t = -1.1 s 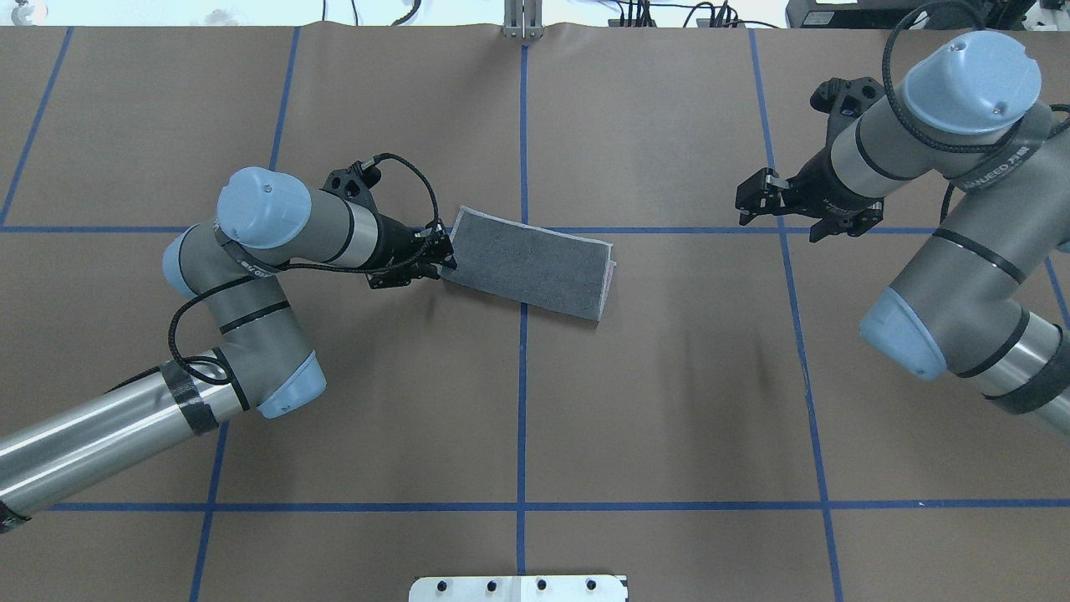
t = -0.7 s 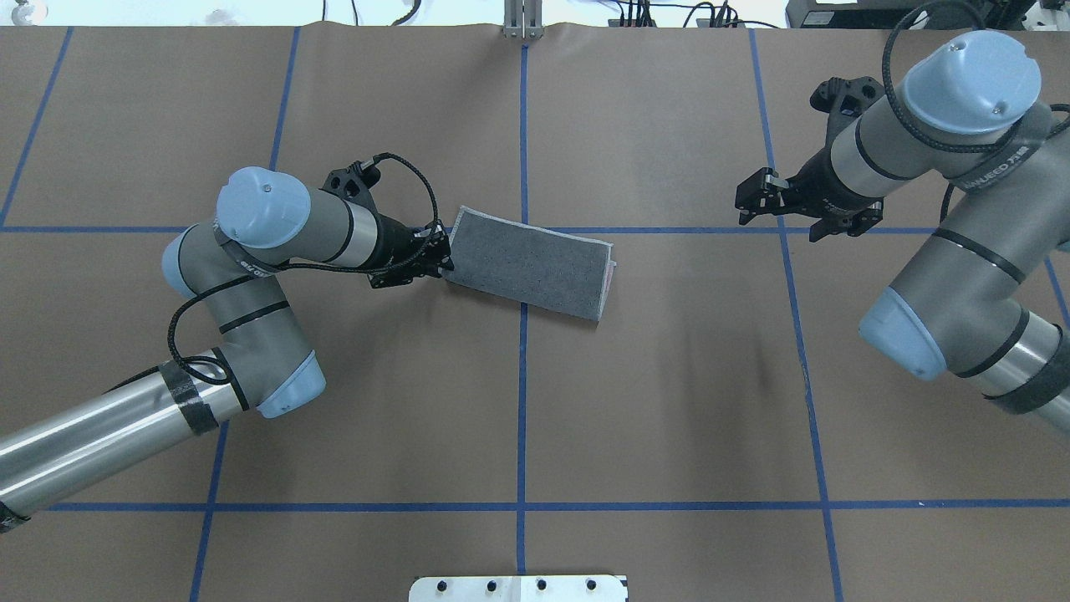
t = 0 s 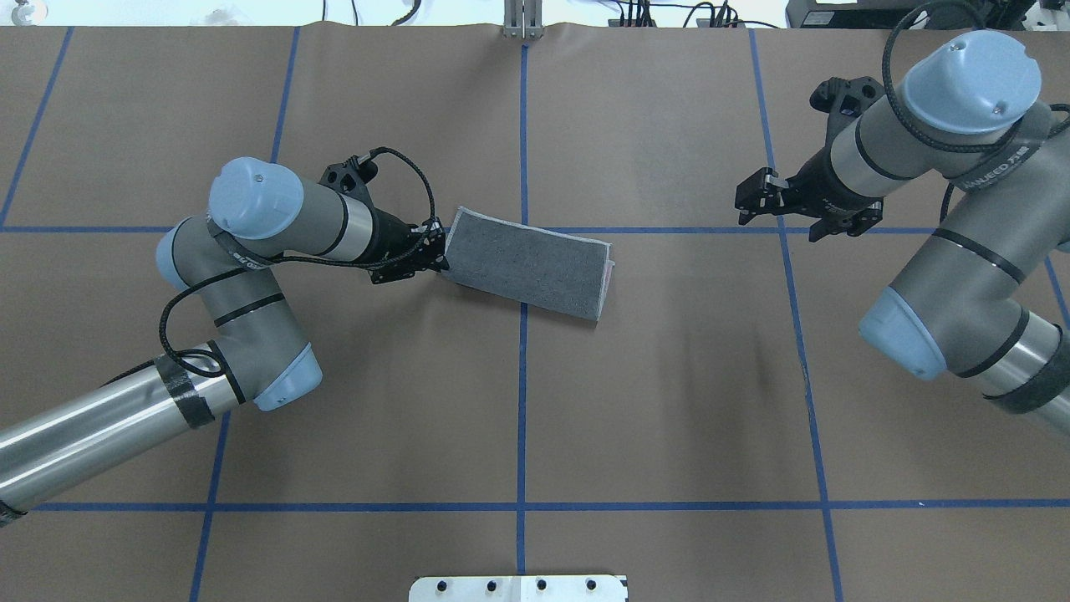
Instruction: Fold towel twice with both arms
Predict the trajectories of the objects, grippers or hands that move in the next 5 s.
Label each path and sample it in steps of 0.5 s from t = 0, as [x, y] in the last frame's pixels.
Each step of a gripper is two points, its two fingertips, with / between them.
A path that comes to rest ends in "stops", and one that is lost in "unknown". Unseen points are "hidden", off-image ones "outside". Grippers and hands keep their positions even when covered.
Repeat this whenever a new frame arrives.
gray and pink towel: [527, 264] [491, 273] [443, 288] [424, 299] [433, 303] [465, 301] [480, 302] stops
robot's left gripper: [443, 266]/[445, 265] [409, 274]/[410, 273] [359, 291]/[360, 290] [333, 297]/[334, 297] [386, 301]/[387, 300] [450, 294]/[452, 293] [492, 283]/[493, 282] [506, 276]/[508, 275] [507, 274]/[523, 270] [483, 274]/[541, 256] [369, 288]/[430, 286]
robot's right gripper: [744, 220]/[808, 236] [744, 220]/[808, 235] [746, 221]/[811, 236] [747, 222]/[811, 237] [746, 222]/[811, 238] [746, 223]/[811, 238] [746, 223]/[811, 238] [745, 223]/[810, 238] [746, 223]/[810, 238] [747, 224]/[811, 239] [782, 233]/[847, 243]

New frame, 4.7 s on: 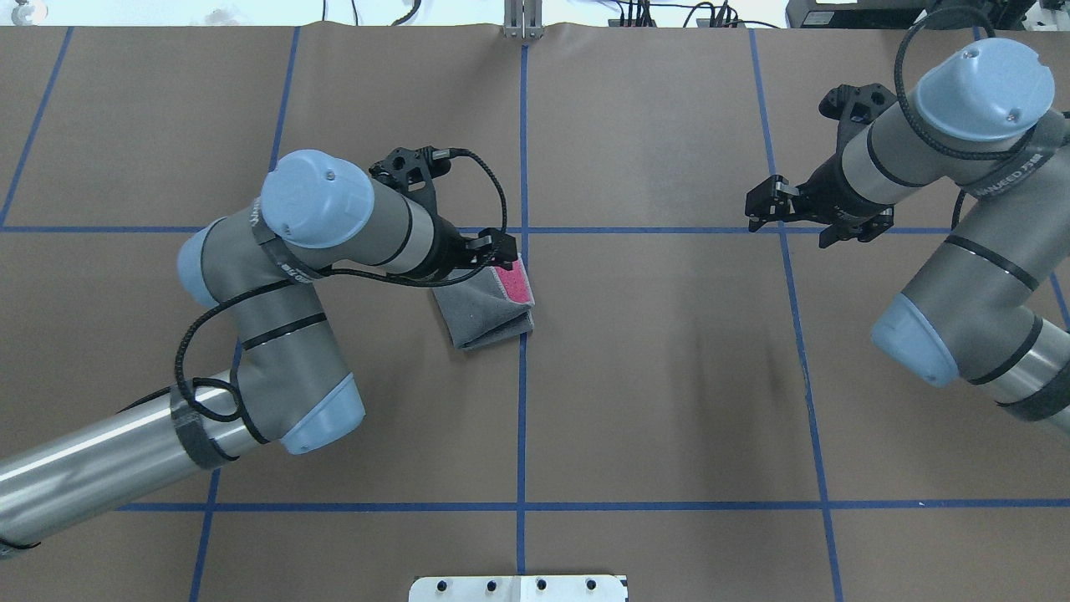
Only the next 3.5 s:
robot's left gripper: [451, 277]/[509, 263] [301, 294]/[363, 301] [110, 273]/[172, 292] outside/[9, 283] outside outside outside outside
robot's right gripper: [754, 227]/[818, 241] [830, 236]/[896, 241] [1013, 258]/outside outside outside outside outside outside

